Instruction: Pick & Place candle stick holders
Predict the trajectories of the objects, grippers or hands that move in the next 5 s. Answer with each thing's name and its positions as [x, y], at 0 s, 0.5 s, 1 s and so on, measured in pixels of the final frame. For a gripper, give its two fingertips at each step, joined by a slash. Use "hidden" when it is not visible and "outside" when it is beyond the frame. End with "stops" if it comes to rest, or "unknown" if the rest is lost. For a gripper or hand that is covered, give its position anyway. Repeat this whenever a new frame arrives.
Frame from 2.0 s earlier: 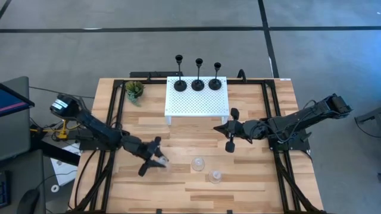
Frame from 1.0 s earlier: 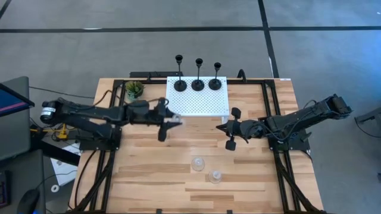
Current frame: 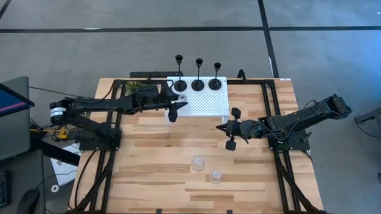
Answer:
robot's left gripper: [185, 98]/[187, 103] [182, 94]/[184, 99] [182, 95]/[184, 100] [180, 93]/[184, 100] [180, 90]/[185, 100] [181, 88]/[186, 99] [182, 84]/[188, 97] [180, 82]/[185, 96] [173, 125]/[171, 131] [175, 138]/[175, 138] [168, 142]/[168, 142]
robot's right gripper: [216, 127]/[216, 127] [216, 128]/[216, 128] [216, 128]/[216, 128] [216, 128]/[216, 128] [216, 128]/[216, 128] [216, 127]/[216, 127] [216, 127]/[216, 127] [216, 128]/[216, 128] [216, 132]/[216, 132] [216, 138]/[216, 138] [216, 138]/[216, 138]

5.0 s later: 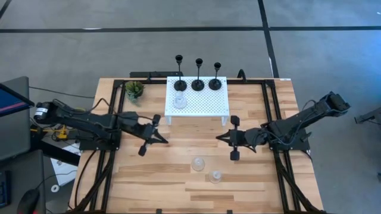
robot's left gripper: [168, 142]/[168, 142] [159, 148]/[159, 148] stops
robot's right gripper: [216, 138]/[216, 138] [218, 143]/[218, 143] [220, 145]/[220, 145] [219, 150]/[219, 150] [211, 157]/[211, 157] [223, 167]/[223, 167] [222, 173]/[222, 170] [220, 181]/[216, 171] [215, 182]/[211, 171] [212, 183]/[210, 176] [214, 176]/[213, 171]

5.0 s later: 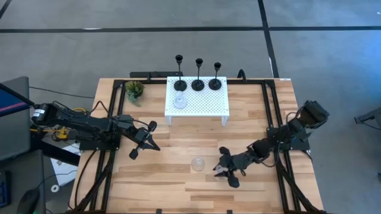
clear glass candlestick holder: [218, 171] [217, 155] [214, 136] [208, 115] [200, 106] [196, 100] stops
robot's right gripper: [214, 176]/[213, 171] [214, 160]/[213, 155] [207, 139]/[207, 134] [202, 114]/[202, 109] [191, 108]/[192, 104] [188, 100]/[189, 96] [190, 97]/[191, 93] stops

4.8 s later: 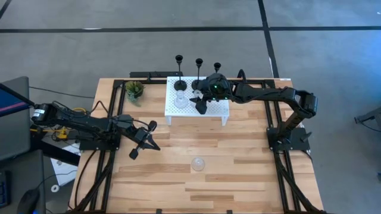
robot's right gripper: [190, 99]/[192, 93] [189, 101]/[192, 94] [192, 99]/[194, 91] [204, 95]/[206, 86] [222, 125]/[221, 120] [219, 140]/[219, 140] [219, 143]/[218, 142] [222, 142]/[222, 142] [219, 144]/[218, 139] [207, 158]/[205, 150] [200, 166]/[197, 156]

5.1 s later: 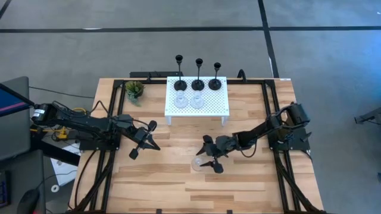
clear glass candlestick holder: [198, 163] [198, 163] [198, 163] [198, 163] [199, 162] [203, 152] [211, 135] [215, 112] [215, 101] [214, 97] [215, 97]
robot's right gripper: [199, 166]/[196, 156] [200, 168]/[196, 157] [198, 167]/[195, 157] [195, 168]/[192, 158] [194, 167]/[191, 159] [197, 158]/[196, 154] [205, 139]/[205, 135] [209, 111]/[210, 106] [207, 100]/[209, 96] [209, 95]/[211, 92] [210, 95]/[212, 92]

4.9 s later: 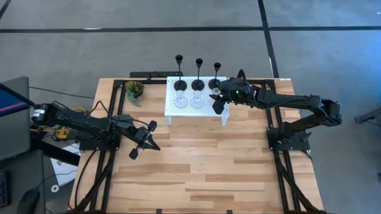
robot's left gripper: [160, 150]/[160, 150] [160, 150]/[160, 150] [160, 150]/[160, 150] [160, 150]/[160, 150] [160, 150]/[160, 150] [160, 150]/[160, 150] [160, 148]/[160, 148] [161, 142]/[161, 142] [160, 135]/[160, 135] [151, 133]/[151, 134] [148, 127]/[148, 128]
robot's right gripper: [210, 95]/[212, 92] [209, 97]/[212, 93] [209, 98]/[212, 93] [208, 99]/[213, 92] [208, 99]/[212, 91] [210, 94]/[214, 86] [214, 97]/[214, 95] [218, 102]/[218, 102] [226, 106]/[226, 106] [234, 109]/[234, 109] [237, 110]/[237, 110]

